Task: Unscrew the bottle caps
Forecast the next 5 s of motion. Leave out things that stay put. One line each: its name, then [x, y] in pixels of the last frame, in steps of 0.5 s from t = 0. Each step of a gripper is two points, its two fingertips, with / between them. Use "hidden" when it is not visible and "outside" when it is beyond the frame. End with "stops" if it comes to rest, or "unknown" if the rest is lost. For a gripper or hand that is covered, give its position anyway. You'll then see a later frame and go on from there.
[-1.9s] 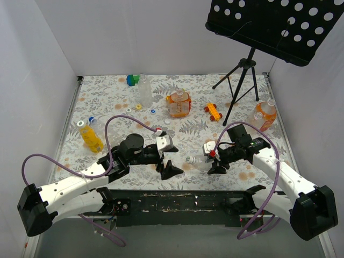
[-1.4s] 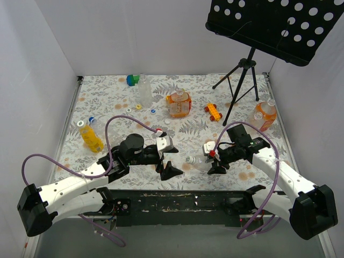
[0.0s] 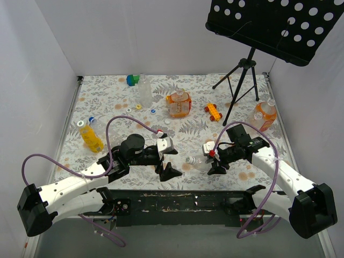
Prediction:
robot's left gripper: [178, 153]/[182, 174] [177, 154]/[182, 174] [177, 153]/[181, 174] [177, 154]/[181, 175] [182, 154]/[185, 175] [188, 152]/[191, 169] [191, 160]/[191, 165] [189, 160]/[191, 164] [186, 160]/[189, 161] stops

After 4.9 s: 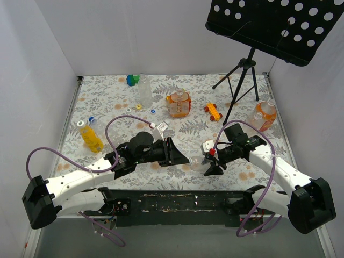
robot's left gripper: [185, 160]/[188, 159] [180, 156]/[188, 154] [176, 156]/[187, 156] [165, 149]/[176, 161] [173, 152]/[177, 175] [184, 152]/[186, 172] [188, 156]/[189, 168] [189, 160]/[190, 165] [183, 163]/[186, 163] [182, 162]/[186, 161] [178, 159]/[187, 157]

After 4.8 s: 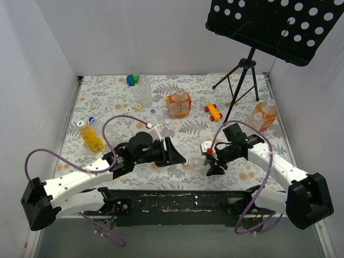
robot's left gripper: [180, 162]/[186, 160] [170, 155]/[184, 155] [164, 148]/[173, 168] [175, 152]/[178, 175] [183, 155]/[183, 176] [187, 157]/[188, 169] [187, 158]/[188, 169] [187, 162]/[188, 168] [184, 165]/[186, 165] stops

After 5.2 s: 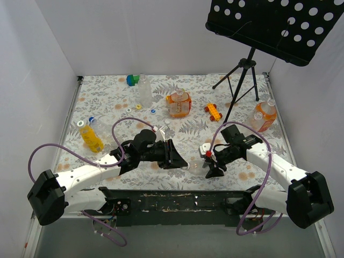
robot's left gripper: [183, 166]/[187, 164] [178, 165]/[188, 162] [168, 150]/[177, 167] [172, 152]/[176, 173] [173, 153]/[175, 175] [175, 154]/[176, 177] [182, 155]/[181, 174] [186, 159]/[185, 171] [186, 164]/[186, 170] [181, 171]/[184, 173] [183, 169]/[185, 168]

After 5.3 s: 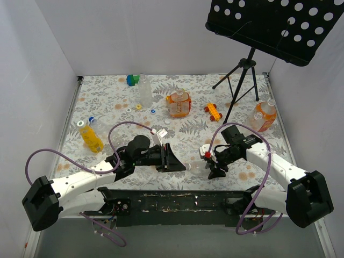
white bottle cap: [185, 167] [185, 167] hidden hidden hidden hidden [153, 123] stops
robot's left gripper: [183, 169]/[186, 168] [182, 168]/[186, 167] [163, 143]/[167, 142] [151, 121]/[155, 120] [147, 125]/[159, 121] [144, 118]/[159, 116] [153, 133]/[161, 141] [168, 150]/[174, 163] [176, 152]/[182, 166] [184, 157]/[191, 169] [187, 161]/[191, 168]

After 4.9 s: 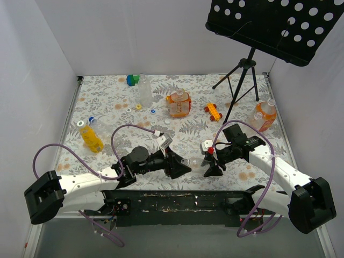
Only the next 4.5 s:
clear plastic bottle: [198, 164] [198, 164] [198, 164] [191, 160] [170, 140] [149, 118] [140, 107] stops
robot's left gripper: [187, 161]/[191, 168] [188, 161]/[192, 167] [187, 161]/[190, 165] [177, 157]/[180, 160] [156, 138]/[161, 139] [138, 114]/[144, 114] [131, 100]/[137, 99] [131, 100]/[137, 100] [129, 100]/[140, 100] [125, 100]/[142, 100]
robot's right gripper: [203, 175]/[201, 166] [203, 175]/[201, 166] [204, 176]/[202, 166] [205, 175]/[202, 158] [206, 172]/[204, 154] stops

